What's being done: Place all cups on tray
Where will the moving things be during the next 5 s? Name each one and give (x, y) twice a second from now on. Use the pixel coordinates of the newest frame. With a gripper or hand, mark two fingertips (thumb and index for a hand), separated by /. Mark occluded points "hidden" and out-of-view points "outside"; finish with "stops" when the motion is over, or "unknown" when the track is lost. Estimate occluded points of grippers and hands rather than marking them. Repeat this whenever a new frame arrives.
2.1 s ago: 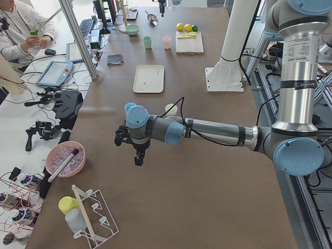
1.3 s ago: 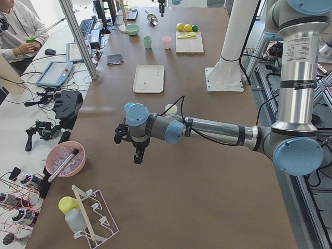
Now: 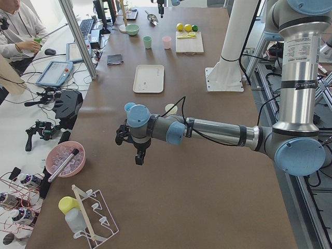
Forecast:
pink cup: (167, 43) (167, 43) (167, 43) (167, 43) (167, 43) (167, 43) (167, 43) (167, 43) (167, 43) (161, 48) (155, 54)
hand on the left: (37, 43)/(40, 47) (19, 19)/(22, 19) (8, 3)/(10, 0) (7, 3)/(8, 0) (5, 3)/(5, 0) (7, 3)/(7, 0) (11, 2)/(11, 0) (12, 2)/(11, 0) (13, 2)/(12, 0) stops
robot's left gripper: (142, 162)/(146, 145) (140, 164)/(145, 147) (142, 171)/(148, 153) (144, 172)/(150, 155) (144, 170)/(149, 153) (141, 162)/(147, 146) (141, 158)/(147, 142) (140, 158)/(146, 142) (141, 152)/(146, 136) (149, 133)/(152, 120) (160, 121)/(162, 109)
robot's right gripper: (162, 18)/(160, 13) (160, 12)/(158, 8) (158, 8)/(158, 4) (158, 7)/(158, 4) (159, 14)/(157, 11) (162, 24)/(160, 21) (165, 34)/(163, 31) (165, 40)/(164, 37) (165, 41)/(165, 40) (160, 42)/(160, 42) (152, 50)/(152, 50)

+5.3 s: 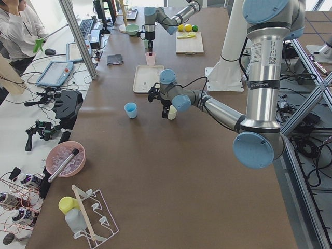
pink cup: (150, 59) (151, 61) (152, 63) (153, 65) hidden hidden hidden hidden hidden (154, 65) (154, 65)
green cup: (147, 42) (147, 42) (147, 42) (147, 42) hidden hidden (147, 42) (147, 42) (143, 44) (140, 48) (141, 56)
pale yellow cup: (171, 112) (171, 109) (170, 107) (169, 105) (160, 92) (153, 81) stops
robot's left gripper: (166, 118)/(168, 106) (168, 117)/(171, 107) (169, 117)/(172, 109) (169, 110)/(169, 109) (159, 90)/(159, 90) (151, 84)/(151, 83) (150, 84)/(150, 83) (145, 85)/(147, 77) (132, 95)/(137, 85) (122, 107)/(128, 97) (120, 115)/(126, 105)
robot's right gripper: (151, 56)/(151, 56) (154, 61)/(154, 61) (151, 57)/(151, 54) (146, 38)/(147, 36) (141, 27)/(142, 24) (143, 32)/(143, 28) (148, 39)/(148, 35) (148, 40)/(148, 38) (142, 37)/(142, 37) (141, 45)/(141, 45) (144, 57)/(144, 57)

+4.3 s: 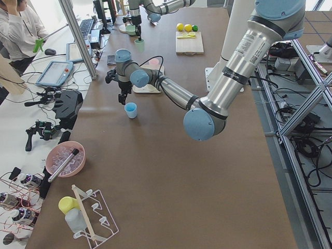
green cup: (140, 45) (141, 53) (142, 61) (143, 65) hidden hidden (143, 65) stops
blue cup: (131, 110) (131, 110) (131, 110) (131, 106) (133, 95) (135, 86) (142, 80) stops
robot's left gripper: (124, 104)/(130, 94) (120, 113)/(126, 103) (124, 117)/(130, 107) (128, 119)/(133, 111) (129, 104)/(129, 104) (135, 84)/(135, 84) (140, 80)/(140, 78) (134, 84)/(137, 76) (128, 97)/(134, 87) (122, 125)/(132, 114) (127, 138)/(136, 125)
robot's right gripper: (140, 41)/(140, 41) (144, 54)/(144, 54) (144, 60)/(144, 59) (139, 52)/(140, 48) (139, 44)/(141, 40) (143, 38)/(144, 34) (144, 36)/(145, 32) (144, 33)/(145, 29) (145, 26)/(146, 21) (149, 16)/(148, 11) (153, 12)/(152, 8)

